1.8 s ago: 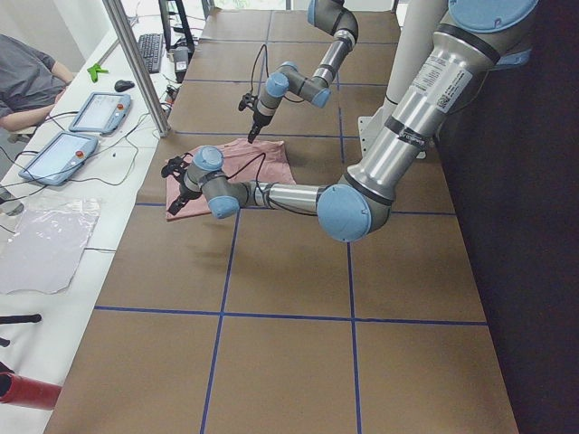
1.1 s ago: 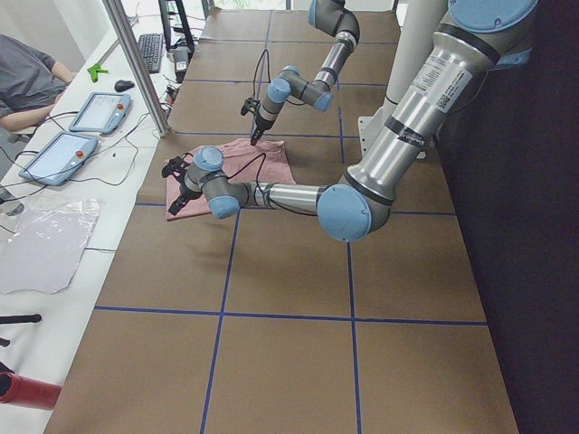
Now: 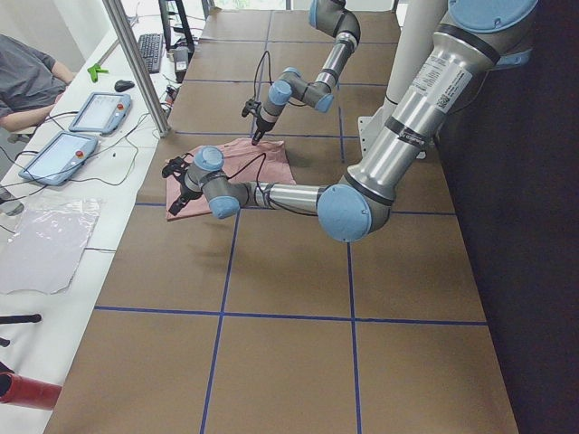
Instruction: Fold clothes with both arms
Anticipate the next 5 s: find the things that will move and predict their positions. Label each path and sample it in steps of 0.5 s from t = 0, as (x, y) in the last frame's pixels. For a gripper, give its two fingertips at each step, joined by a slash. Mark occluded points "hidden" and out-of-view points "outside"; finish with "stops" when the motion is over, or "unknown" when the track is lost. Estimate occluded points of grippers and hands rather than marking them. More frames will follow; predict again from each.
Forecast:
pink shirt: (232, 176) (233, 174) (252, 160) (273, 146) stops
robot's left gripper: (175, 213)/(191, 198) (175, 211)/(191, 196) (176, 209)/(193, 194) (178, 209)/(194, 194) (180, 207)/(195, 192) (200, 192)/(212, 174) (261, 164)/(268, 145) (309, 156)/(307, 138) (329, 162)/(326, 150) (332, 167)/(330, 156) (333, 169)/(330, 158)
robot's right gripper: (256, 144)/(258, 140) (257, 138)/(258, 138) (271, 127)/(271, 127) (301, 116)/(301, 115) (309, 111)/(309, 107) (315, 98)/(316, 88) (318, 95)/(319, 87) (312, 90)/(313, 82) stops

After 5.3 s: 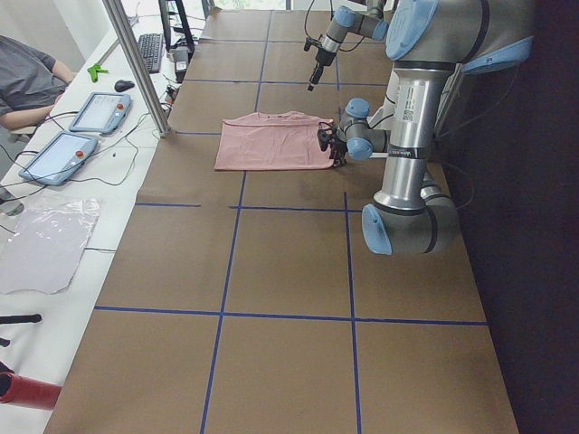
robot's left gripper: (333, 168)/(331, 159) (332, 162)/(332, 162) (332, 160)/(332, 160) (332, 159)/(332, 158) (333, 158)/(332, 158) (332, 158)/(332, 158) (332, 158)/(332, 158) (332, 158)/(332, 158) (332, 158)/(332, 157) (332, 158)/(332, 157) (334, 148)/(334, 147)
robot's right gripper: (311, 90)/(312, 82) (311, 93)/(313, 85) (313, 108)/(317, 100) (318, 119)/(321, 112) (320, 121)/(323, 115) (321, 122)/(324, 117) (321, 123)/(323, 117) (321, 123)/(323, 118) (322, 123)/(323, 119) (322, 121)/(322, 121) (322, 114)/(322, 113)

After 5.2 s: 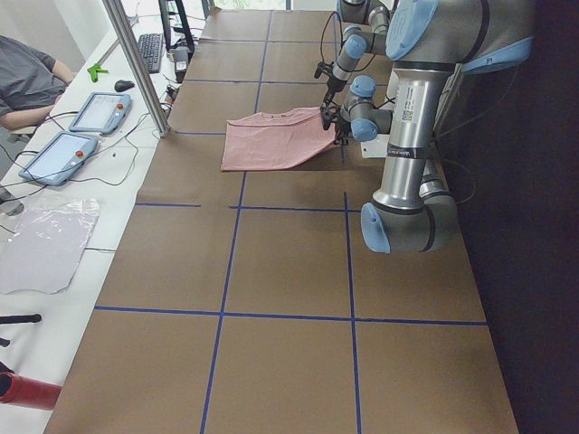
pink shirt: (278, 140) (283, 139) (291, 137) (298, 136) (294, 137) (289, 139) stops
robot's left gripper: (337, 140)/(337, 140) (350, 113)/(349, 113) (338, 116)/(338, 115) (313, 121)/(313, 121) (276, 135)/(276, 135) (239, 150)/(243, 140) (237, 145)/(247, 129) (224, 144)/(241, 132) (199, 196)/(224, 184) (195, 275)/(216, 252) (243, 308)/(254, 276)
robot's right gripper: (325, 106)/(325, 106) (337, 79)/(337, 79) (332, 83)/(332, 83) (304, 92)/(304, 92) (280, 102)/(280, 102) (253, 110)/(257, 103) (243, 92)/(247, 81) (243, 47)/(242, 36) (263, 11)/(261, 0) (285, 9)/outside (293, 11)/(293, 3)

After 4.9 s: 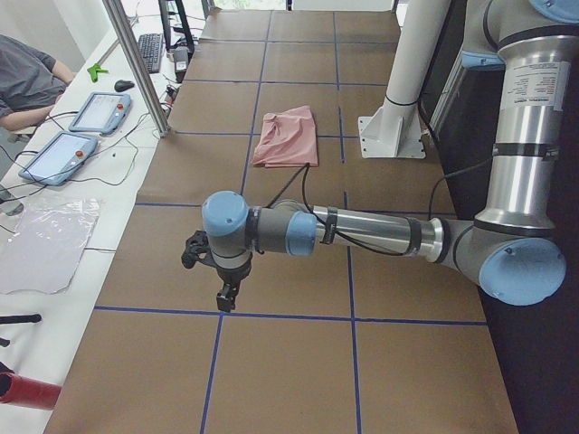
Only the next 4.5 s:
robot's left gripper: (234, 307)/(247, 276) (255, 313)/(265, 281) (242, 327)/(254, 296) stops

